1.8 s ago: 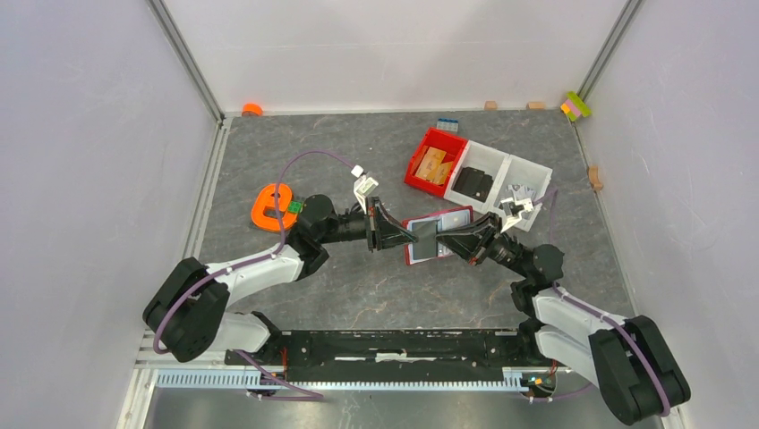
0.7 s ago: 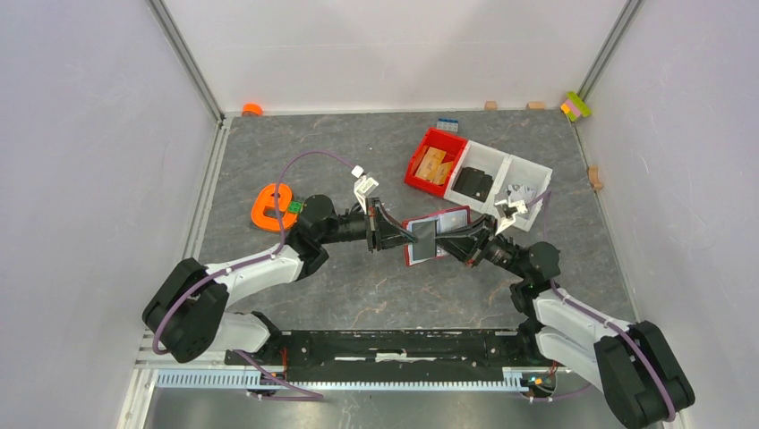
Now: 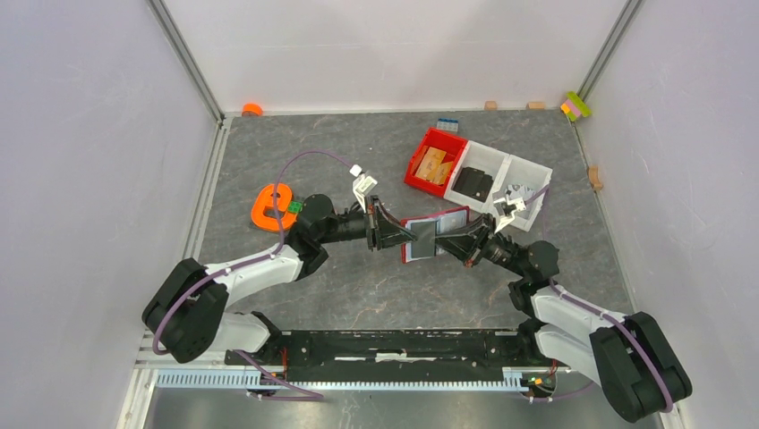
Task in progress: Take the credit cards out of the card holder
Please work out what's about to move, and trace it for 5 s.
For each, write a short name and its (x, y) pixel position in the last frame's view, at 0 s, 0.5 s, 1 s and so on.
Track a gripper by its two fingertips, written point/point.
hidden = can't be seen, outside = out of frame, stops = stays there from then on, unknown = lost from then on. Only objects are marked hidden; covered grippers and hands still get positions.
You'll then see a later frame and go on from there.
red card holder: (435, 235) (428, 232) (412, 227) (398, 229) (395, 228) (396, 228) (396, 229) (398, 228) (404, 224) stops
black credit card: (423, 239) (430, 234) (447, 222) (472, 210) (479, 185) (472, 181) stops
robot's left gripper: (417, 235)/(417, 236) (415, 234)/(415, 234) (403, 226)/(403, 226) (392, 228)/(392, 228) stops
robot's right gripper: (431, 236)/(431, 236) (437, 233)/(437, 233) (454, 222)/(454, 222) (476, 212)/(476, 212) (480, 185)/(480, 185) (465, 172)/(465, 172) (471, 166)/(479, 170) (450, 158)/(473, 163) (443, 225)/(468, 221) (432, 221)/(452, 209) (428, 224)/(441, 208)

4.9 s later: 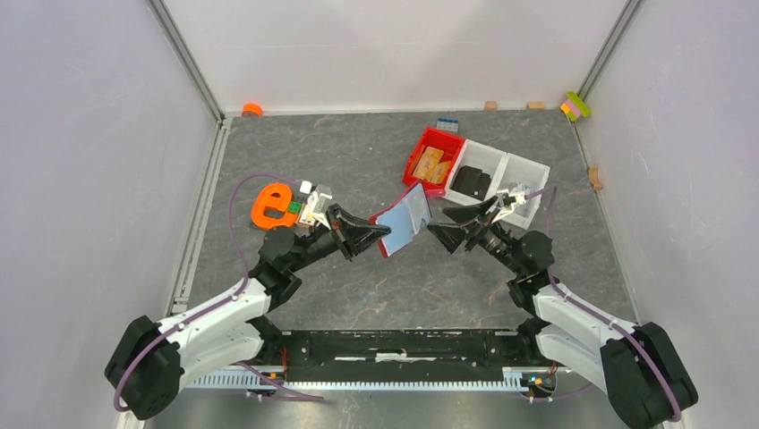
red card holder: (403, 220) (408, 223) (409, 224) (413, 226) (414, 226) (413, 224) (420, 217) (426, 214) (420, 217) (415, 220) (412, 223)
robot's left gripper: (390, 226)/(390, 226) (394, 233)/(394, 233) (393, 232)/(393, 232) (393, 231)/(393, 231) (393, 231)/(393, 231) (390, 224)/(392, 227) (352, 209)/(372, 215) (396, 222)/(406, 233) (416, 237)/(419, 242) (414, 235)/(418, 241) (410, 231)/(416, 238)
robot's right gripper: (428, 223)/(443, 209) (432, 225)/(441, 208) (429, 230)/(430, 225) (434, 229)/(434, 223) (435, 226)/(435, 224) (435, 222)/(435, 222) (445, 215)/(445, 215) (446, 217)/(446, 217) (444, 216)/(444, 216) (434, 225)/(434, 225) (431, 228)/(431, 228)

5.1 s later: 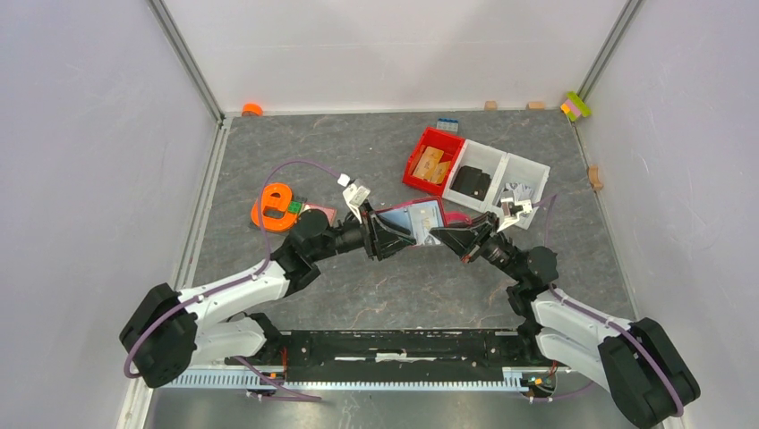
robot's left gripper: (410, 231)/(415, 238) (410, 231)/(414, 238) (410, 234)/(411, 237) (410, 233)/(411, 236) (407, 233)/(407, 233) (405, 234)/(405, 234) (395, 227)/(401, 231) (386, 220)/(406, 233) (401, 228)/(404, 231) stops

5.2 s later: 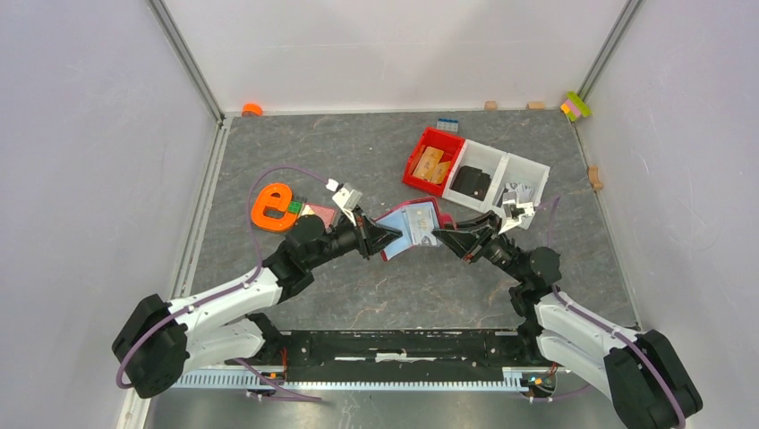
robot's right gripper: (433, 228)/(435, 225) (432, 229)/(432, 227) (431, 227)/(431, 227) (429, 226)/(429, 226) (429, 223)/(429, 223) (426, 228)/(431, 223) (423, 230)/(438, 216) (435, 213)/(456, 200) (425, 227)/(439, 207) (426, 226)/(431, 214) (429, 220)/(430, 216)

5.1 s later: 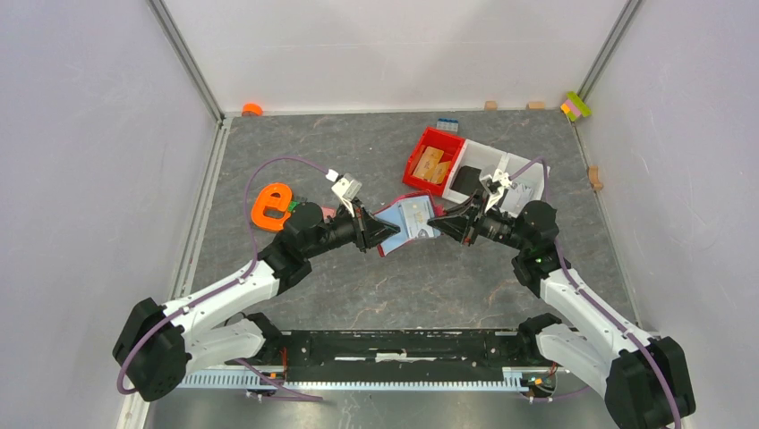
red card holder: (406, 223) (406, 225) (410, 223) (410, 231) (408, 234) (403, 220) (395, 220) (392, 223) (392, 223) stops
robot's left gripper: (399, 227)/(399, 227) (399, 229)/(399, 229) (387, 223)/(398, 228) (382, 220)/(394, 224) (365, 212)/(381, 216) (389, 226)/(399, 231) (395, 222)/(400, 223) (394, 222)/(396, 222) (396, 220)/(396, 220) (396, 223)/(396, 223) (391, 225)/(391, 225)
robot's right gripper: (429, 219)/(430, 217) (428, 220)/(429, 217) (430, 216)/(430, 215) (431, 228)/(431, 228) (430, 232)/(430, 232) (426, 216)/(426, 216) (415, 219)/(415, 219) (412, 218)/(412, 218) stops

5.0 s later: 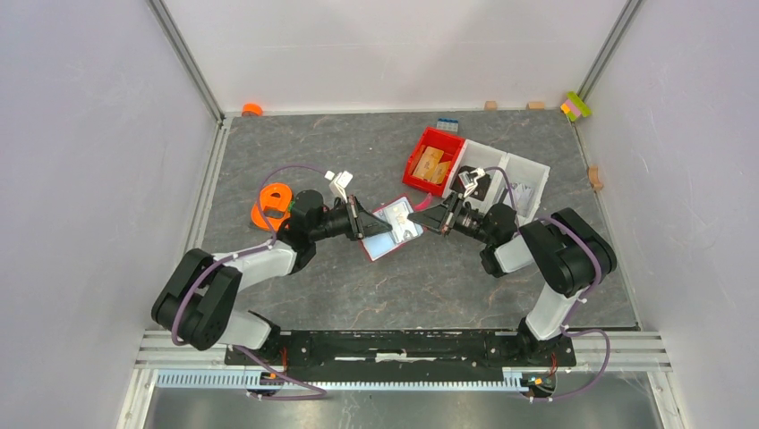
robot's left gripper: (391, 226)/(391, 226) (387, 223)/(387, 223) (395, 223)/(397, 222) (394, 221)/(394, 221) (390, 219)/(390, 219) (383, 221)/(383, 221) (395, 224)/(398, 224) (402, 227)/(406, 227) (399, 231)/(405, 231) (409, 237)/(409, 237) (406, 233)/(406, 233)

